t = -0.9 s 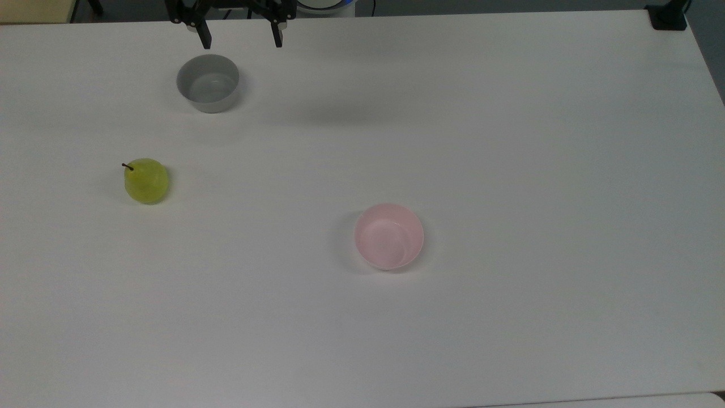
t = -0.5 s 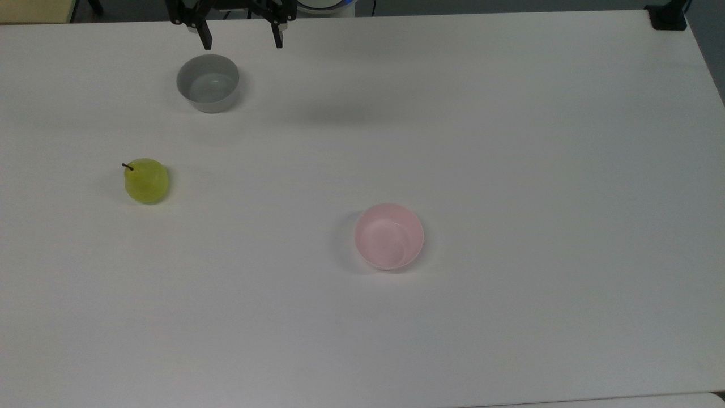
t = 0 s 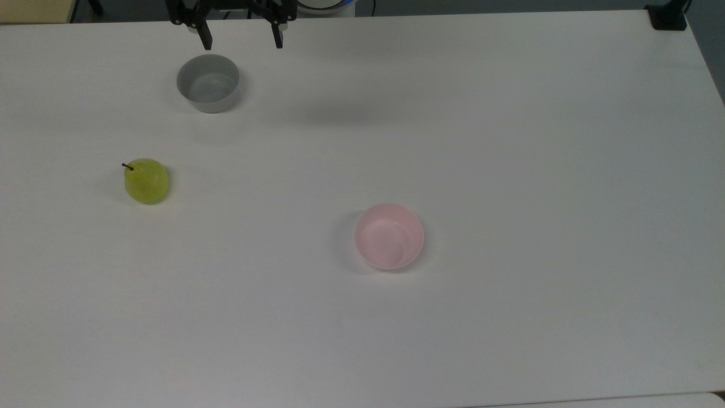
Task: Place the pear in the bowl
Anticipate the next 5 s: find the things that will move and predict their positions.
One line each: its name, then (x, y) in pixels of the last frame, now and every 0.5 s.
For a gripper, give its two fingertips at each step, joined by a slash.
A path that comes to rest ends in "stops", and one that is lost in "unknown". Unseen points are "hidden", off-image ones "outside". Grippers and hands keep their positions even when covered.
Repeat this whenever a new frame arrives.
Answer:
green pear: (147, 181) (147, 181) (147, 181) (147, 181) (147, 181) (147, 181) (147, 181) (146, 182) (149, 150) (187, 112) (231, 90)
gripper: (212, 46)/(276, 45) (188, 48)/(253, 40) (138, 43)/(204, 38) (101, 86)/(165, 83) (99, 121)/(157, 121) (109, 156)/(162, 159) (118, 173)/(168, 176) (127, 176)/(160, 178) (129, 146)/(164, 146) (161, 110)/(199, 107) (204, 76)/(245, 73)

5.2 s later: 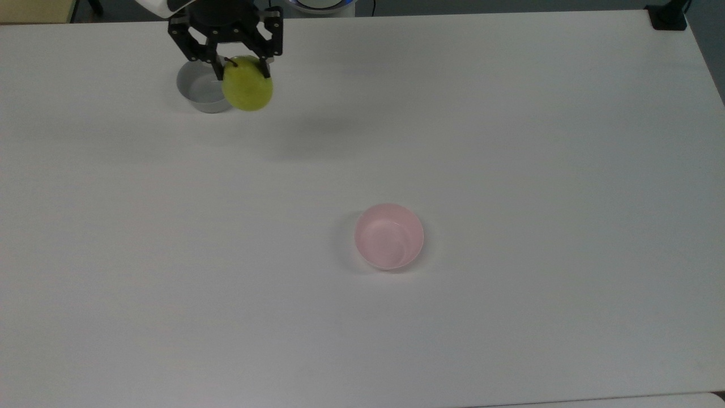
green pear: (247, 84) (308, 116) (355, 177) (389, 215) (399, 228) (399, 231) (395, 233) stops
gripper: (225, 77)/(265, 75) (285, 109)/(326, 106) (334, 175)/(373, 171) (366, 217)/(403, 211) (379, 231)/(415, 224) (380, 236)/(414, 230) (376, 240)/(414, 233) (364, 239)/(417, 230) (340, 213)/(397, 206) (298, 140)/(358, 136) (249, 52)/(312, 52)

